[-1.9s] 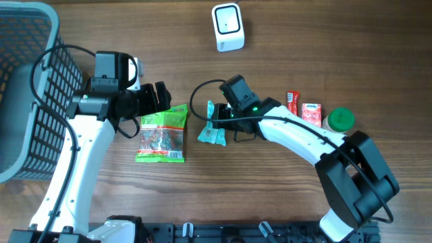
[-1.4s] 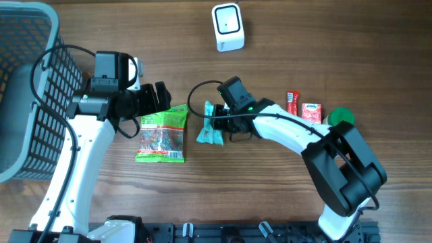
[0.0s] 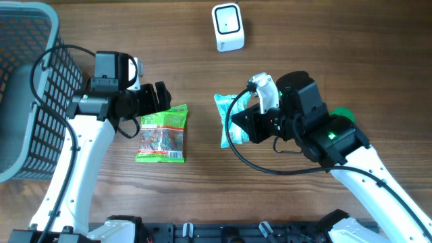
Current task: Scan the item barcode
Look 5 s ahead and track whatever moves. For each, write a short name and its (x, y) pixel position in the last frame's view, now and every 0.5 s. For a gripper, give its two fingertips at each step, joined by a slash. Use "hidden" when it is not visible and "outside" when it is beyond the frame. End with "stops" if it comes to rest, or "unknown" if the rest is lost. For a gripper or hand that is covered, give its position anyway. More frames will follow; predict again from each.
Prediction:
teal snack packet: (234, 120) (236, 119) (238, 108) (232, 72) (225, 36) (221, 7) (226, 10) (229, 12) (242, 27) (258, 90) (263, 118)
robot's right gripper: (233, 119)/(236, 117) (234, 118)/(237, 117) (238, 104)/(241, 103) (255, 17)/(259, 15) (224, 2)/(226, 1) (219, 4)/(220, 2) (231, 7)/(233, 6) (228, 9)/(230, 8) (241, 22)/(243, 21) (256, 89)/(259, 88) (259, 120)/(272, 121)

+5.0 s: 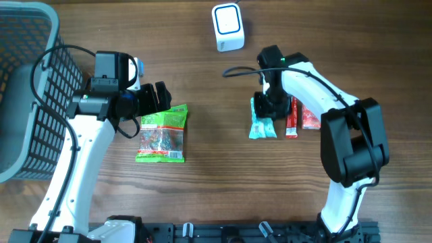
robot's right gripper: (259, 120)/(272, 121) (254, 110)/(272, 110) (276, 108)/(277, 108) (288, 123)/(289, 123) (275, 107)/(280, 107) (258, 124)/(265, 124) (260, 128)/(268, 128) (258, 128)/(270, 128) (258, 123)/(275, 123) (265, 129)/(266, 129) (264, 146)/(264, 146)

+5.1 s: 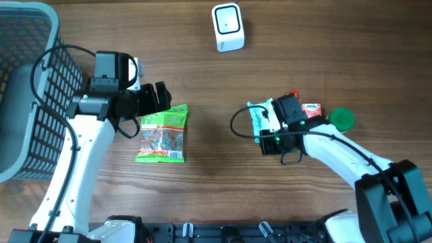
teal snack packet: (264, 121) (264, 122) (265, 122) (273, 125) stops
green candy bag: (162, 134) (162, 134) (162, 134) (162, 134) (162, 134) (162, 134) (162, 134) (162, 134) (164, 134) (165, 134) (184, 138)
robot's left gripper: (136, 105)/(169, 97) (136, 105)/(169, 97) (136, 105)/(169, 97) (136, 105)/(169, 97) (136, 105)/(169, 97) (136, 105)/(169, 97) (136, 98)/(169, 90) (136, 114)/(136, 114) (137, 125)/(137, 125) (149, 134)/(149, 134) (171, 136)/(171, 136)
robot's right gripper: (261, 145)/(263, 145) (248, 114)/(267, 111) (257, 121)/(275, 119) (273, 129)/(285, 127) (257, 113)/(274, 111) (234, 114)/(257, 110) (233, 114)/(257, 110) (234, 115)/(257, 110) (234, 115)/(257, 110) (233, 116)/(257, 112) (230, 120)/(252, 117)

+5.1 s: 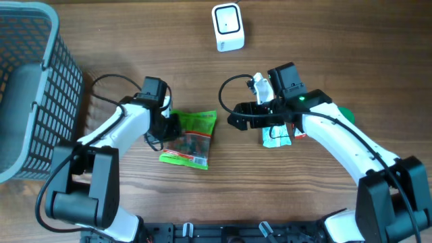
robot's left gripper: (175, 137)/(175, 137) (184, 136)/(184, 136) (184, 136)/(184, 136) (181, 139)/(181, 139) (171, 133)/(171, 133) (172, 138)/(172, 138) (165, 136)/(165, 136) (172, 137)/(172, 137) (172, 138)/(172, 138) (168, 137)/(168, 137) (172, 136)/(172, 136)
robot's right gripper: (229, 120)/(251, 118) (222, 125)/(242, 126) (203, 138)/(222, 141) (203, 136)/(222, 140) stops

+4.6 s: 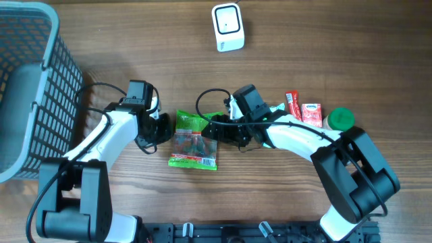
robot's left gripper: (170, 137)/(170, 137) (172, 138)/(173, 138) (171, 141)/(171, 141) (168, 135)/(168, 135) (172, 137)/(172, 137) (171, 132)/(171, 132) (177, 134)/(177, 134) (180, 138)/(180, 138) (181, 138)/(181, 138) (178, 137)/(178, 137) (182, 144)/(182, 144)
robot's right gripper: (203, 134)/(221, 139) (203, 134)/(221, 139) (204, 134)/(220, 139) (204, 134)/(220, 139) (204, 134)/(220, 139) (204, 134)/(220, 139) (204, 134)/(220, 139) (204, 135)/(219, 139) (189, 137)/(201, 139) (190, 141)/(201, 143) (189, 141)/(202, 143)

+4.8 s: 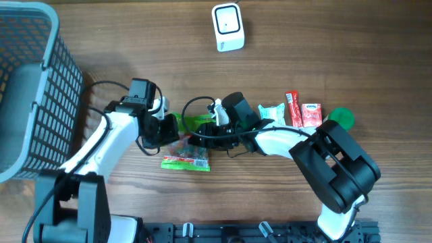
green candy bag: (188, 142) (191, 141) (194, 140) (196, 139) (195, 139) (196, 139) (199, 139) stops
robot's left gripper: (178, 138)/(178, 138) (181, 149)/(181, 149) (180, 154)/(180, 154) (180, 144)/(180, 144) (178, 140)/(178, 140) (178, 152)/(178, 152) (180, 157)/(180, 157) (178, 145)/(178, 145) (173, 128)/(173, 128) (162, 135)/(162, 135) (168, 138)/(169, 138)
robot's right gripper: (190, 141)/(201, 144) (188, 137)/(202, 139) (204, 140)/(206, 140) (199, 137)/(218, 141) (216, 128)/(235, 129) (213, 111)/(231, 103) (212, 112)/(224, 105) (223, 127)/(228, 126) (220, 147)/(228, 146) (217, 130)/(240, 124) (217, 129)/(240, 120)

